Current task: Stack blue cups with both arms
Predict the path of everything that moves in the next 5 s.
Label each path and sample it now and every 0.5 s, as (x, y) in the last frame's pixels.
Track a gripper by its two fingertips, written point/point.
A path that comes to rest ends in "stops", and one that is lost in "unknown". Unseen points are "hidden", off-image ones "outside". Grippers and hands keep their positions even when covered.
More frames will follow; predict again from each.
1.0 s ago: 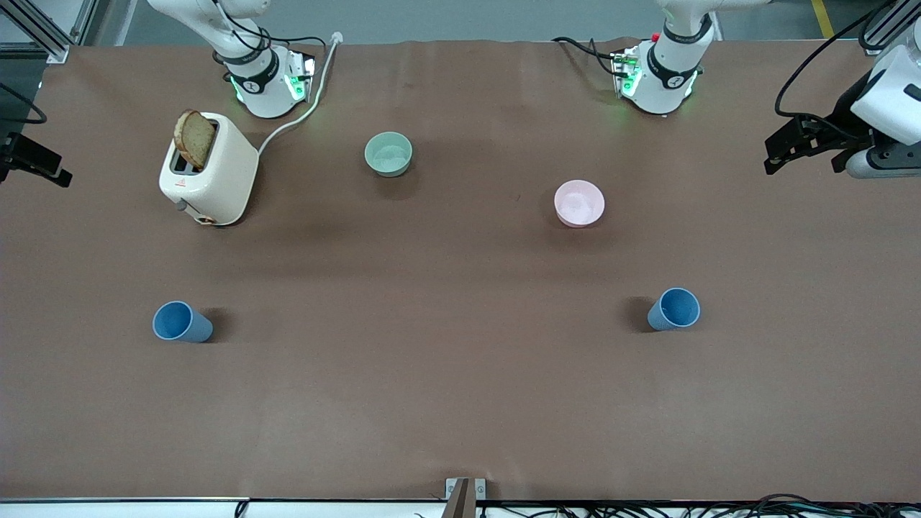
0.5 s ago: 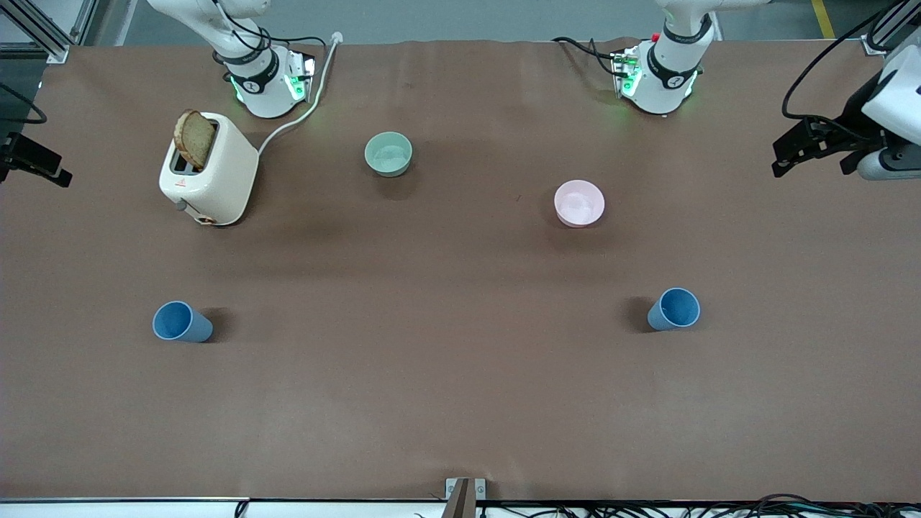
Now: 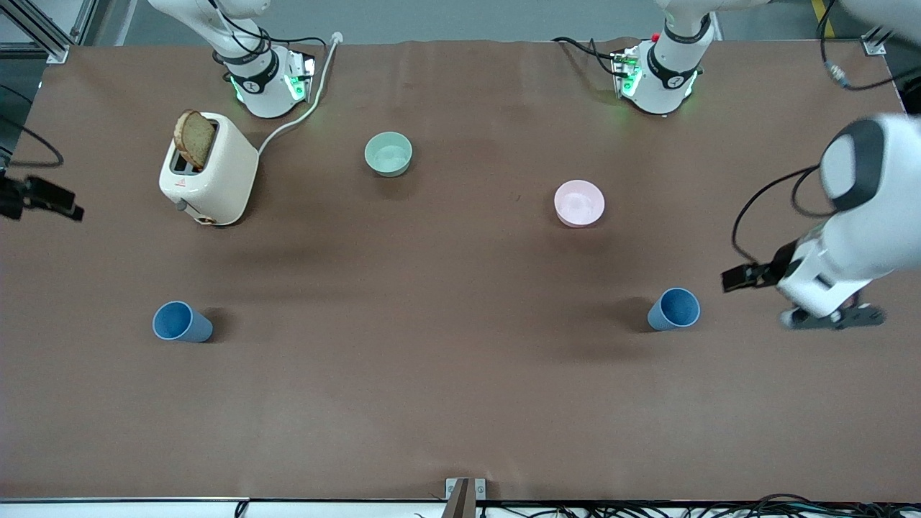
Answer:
blue cup: (673, 309) (673, 309) (669, 310) (650, 312) (544, 283) (474, 269) stops
blue cup: (181, 322) (181, 322) (181, 322) (181, 322) (158, 322) (183, 315) (270, 290) (375, 254) (456, 234) (465, 243) (470, 252)
robot's left gripper: (727, 287)/(776, 284) (687, 315)/(724, 313) (681, 314)/(694, 313) (669, 315)/(671, 315) (560, 285)/(562, 284) (480, 262)/(482, 262) (477, 284)/(500, 275) (600, 302)/(644, 280) (737, 248)/(796, 234) (805, 185)/(871, 183) (781, 162)/(845, 163)
robot's right gripper: (23, 213)/(80, 215) (94, 307)/(141, 305) (127, 326)/(170, 322) (162, 329)/(178, 327) (149, 330)/(150, 330) (159, 322)/(161, 322) (257, 302)/(259, 302) (354, 257)/(356, 257) (438, 240)/(440, 240) (449, 249)/(450, 249) (455, 252)/(456, 252)

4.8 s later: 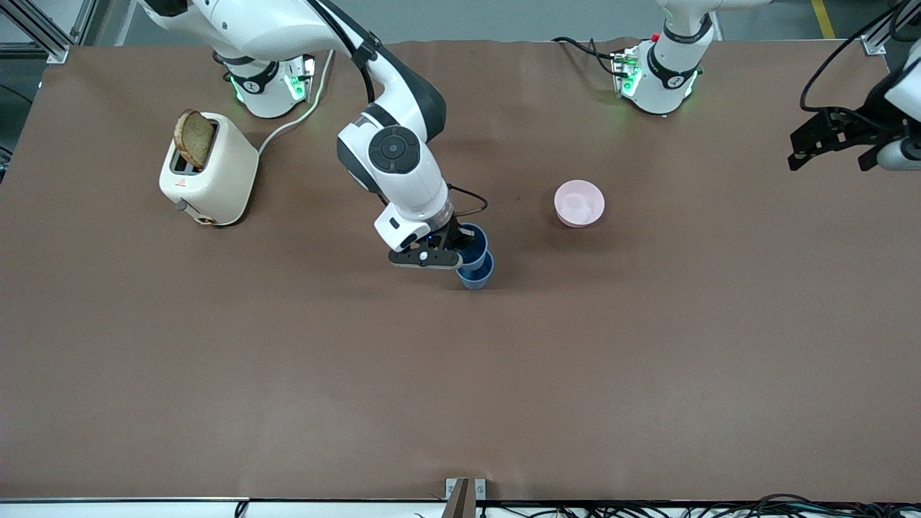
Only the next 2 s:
robot's right gripper: (451, 251)/(453, 251) (456, 253)/(458, 253) (442, 253)/(472, 254) (290, 239)/(340, 253) (55, 217)/(112, 231)

